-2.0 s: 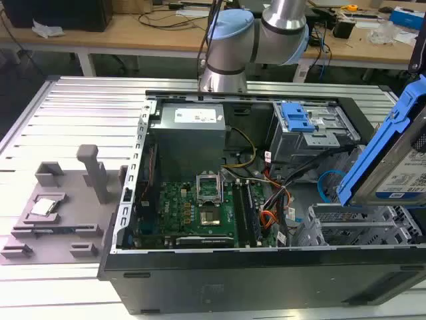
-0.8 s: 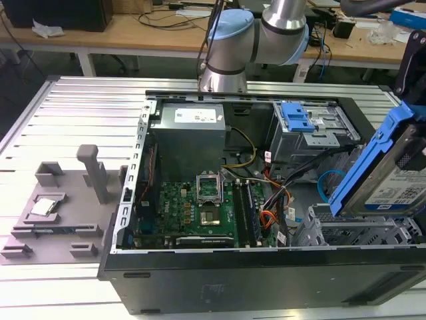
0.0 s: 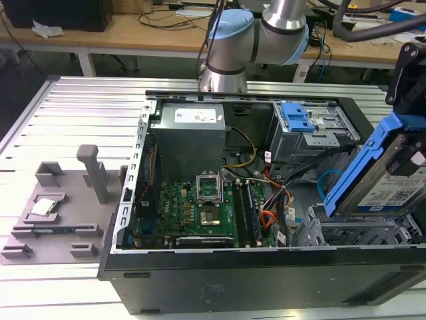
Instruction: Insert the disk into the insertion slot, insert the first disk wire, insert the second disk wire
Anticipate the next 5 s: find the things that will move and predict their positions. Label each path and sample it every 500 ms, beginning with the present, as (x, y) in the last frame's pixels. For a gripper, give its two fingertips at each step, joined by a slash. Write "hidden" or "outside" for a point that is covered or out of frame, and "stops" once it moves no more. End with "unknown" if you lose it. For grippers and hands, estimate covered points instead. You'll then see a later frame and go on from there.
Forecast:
hard disk in blue caddy: (395, 172) (390, 174) (387, 176) (382, 177) (377, 181) (368, 191) (358, 206) (348, 221) (343, 227) stops
gripper: (382, 152)/(393, 170) (377, 154)/(388, 172) (373, 156)/(384, 174) (368, 158)/(378, 175) (362, 165)/(372, 183) (358, 171)/(367, 189) (356, 174)/(365, 191) (355, 172)/(366, 194) (360, 182)/(360, 183) (365, 183)/(365, 183) (377, 178)/(377, 178)

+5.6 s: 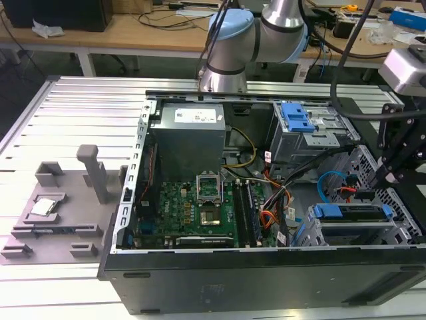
gripper: (374, 184)/(374, 185) (371, 181)/(375, 189) (366, 181)/(372, 193) (360, 187)/(366, 199) (360, 190)/(363, 198) (360, 192)/(363, 197) (363, 194)/(365, 199) (364, 196)/(366, 201) (363, 199)/(366, 203) stops

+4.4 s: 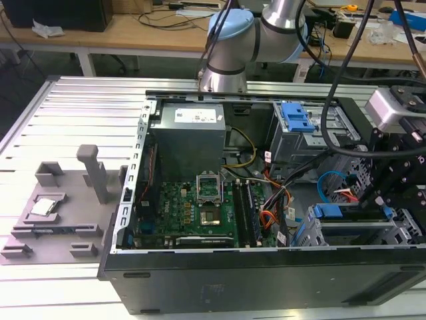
gripper: (364, 200)/(366, 204) (363, 201)/(366, 206) (364, 202)/(366, 207) (363, 202)/(366, 207) (376, 188)/(378, 193) (385, 181)/(385, 181) (385, 181)/(385, 181) (381, 173)/(390, 188) (364, 165)/(374, 184) (350, 165)/(359, 184) (341, 168)/(350, 187)

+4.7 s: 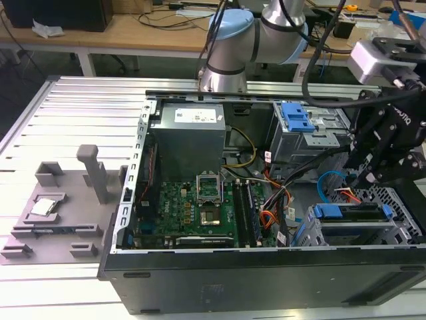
blue SATA data cable: (335, 182) (335, 182) (335, 182) (335, 181) (336, 182) (337, 186) (338, 188) stops
gripper: (345, 167)/(355, 185) (338, 170)/(348, 189) (338, 171)/(348, 189) (341, 178)/(343, 182) (343, 182)/(345, 186) (347, 193)/(349, 196) (348, 198)/(350, 201) (349, 200)/(351, 204) stops

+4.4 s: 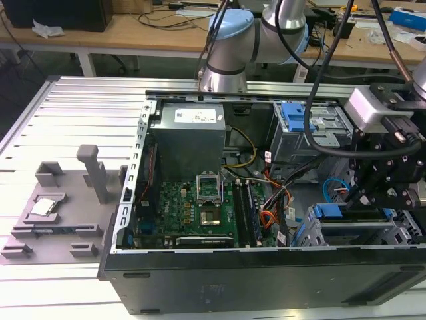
gripper: (349, 200)/(351, 204) (349, 201)/(351, 205) (349, 202)/(351, 206) (349, 202)/(351, 206) (350, 201)/(352, 205) (349, 199)/(351, 203) (350, 202)/(352, 206) (349, 204)/(351, 208) (349, 204)/(351, 208) (352, 197)/(356, 205) (364, 188)/(364, 188)

